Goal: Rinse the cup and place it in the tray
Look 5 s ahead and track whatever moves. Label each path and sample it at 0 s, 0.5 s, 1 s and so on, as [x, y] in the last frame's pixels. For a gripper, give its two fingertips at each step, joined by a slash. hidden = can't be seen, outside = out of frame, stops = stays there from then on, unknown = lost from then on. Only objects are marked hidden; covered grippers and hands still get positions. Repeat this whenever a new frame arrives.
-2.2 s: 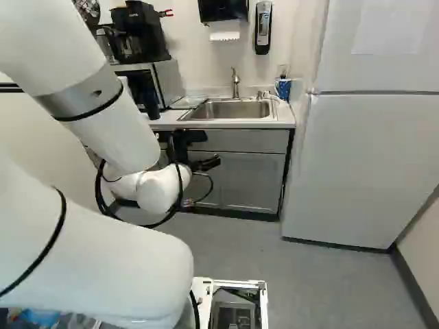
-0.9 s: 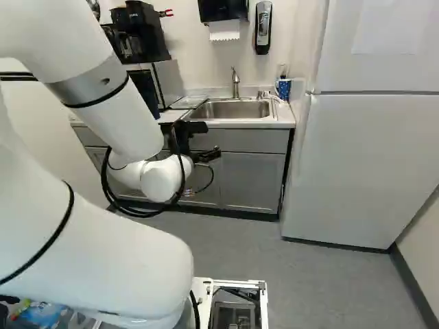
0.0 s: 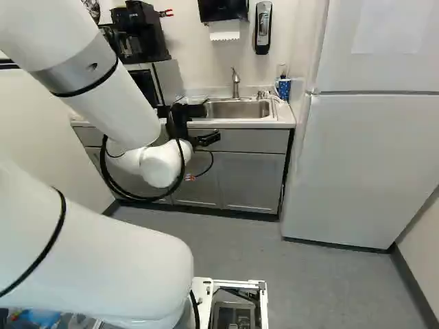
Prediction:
black two-finger gripper: [177, 132]/[219, 134] [177, 123]/[219, 125] [176, 115]/[219, 116] [175, 108]/[219, 109] [175, 101]/[219, 102] [175, 94]/[219, 95] [174, 88]/[219, 89] [173, 81]/[218, 82] [172, 75]/[218, 76] [172, 69]/[217, 69] [171, 64]/[217, 64]

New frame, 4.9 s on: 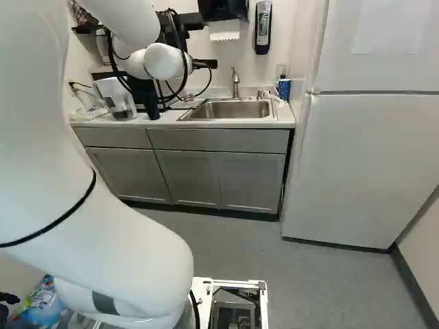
metal faucet lever: [235, 73] [233, 73] [232, 73] [229, 74] [225, 75] [223, 76] [234, 76] [245, 75] stops

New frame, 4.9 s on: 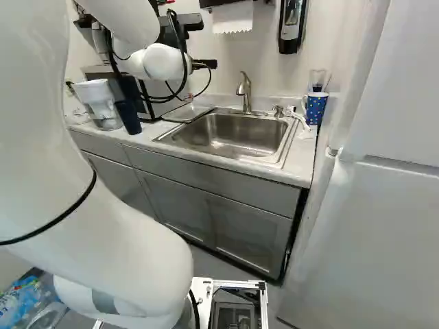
black two-finger gripper: [171, 64]/[217, 64] [173, 63]/[218, 63] [181, 61]/[222, 61] [191, 58]/[230, 58] [201, 58]/[237, 58] [205, 59]/[240, 60] [206, 63]/[239, 63] [206, 66]/[239, 66] [208, 69]/[240, 70] [210, 72]/[242, 73] [212, 75]/[244, 76]

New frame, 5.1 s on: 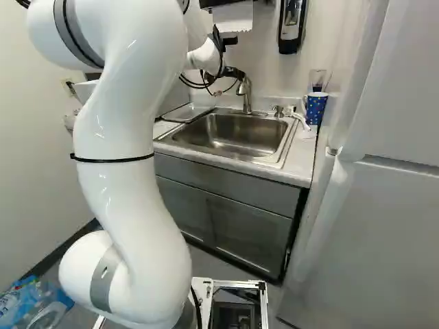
black two-finger gripper: [212, 76]/[244, 76] [212, 75]/[244, 75] [212, 73]/[245, 73] [213, 72]/[245, 72] [214, 70]/[246, 69] [215, 68]/[247, 68] [215, 68]/[247, 67] [213, 66]/[246, 65] [209, 66]/[242, 66] [204, 67]/[238, 66] [200, 69]/[234, 68]

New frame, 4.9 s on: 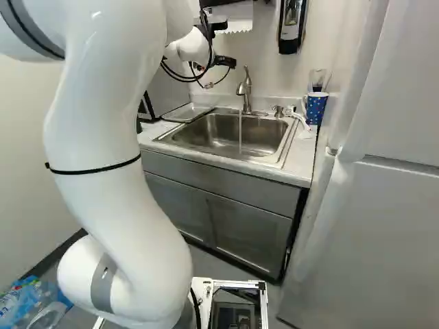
black two-finger gripper: [200, 68]/[235, 66] [197, 75]/[230, 73] [195, 85]/[227, 85] [193, 97]/[228, 97] [197, 108]/[232, 108] [201, 112]/[235, 112] [200, 112]/[234, 111] [194, 107]/[230, 107] [186, 98]/[221, 98] [177, 88]/[211, 88] [166, 84]/[200, 84]

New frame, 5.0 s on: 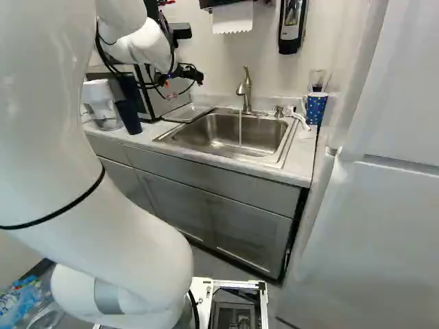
black two-finger gripper: [166, 84]/[200, 84] [156, 84]/[190, 83] [147, 84]/[180, 81] [136, 84]/[170, 81] [126, 84]/[160, 81] [116, 84]/[149, 82] [106, 85]/[139, 82] [105, 87]/[138, 84] [106, 92]/[139, 88] [108, 96]/[140, 93] [110, 100]/[141, 97]

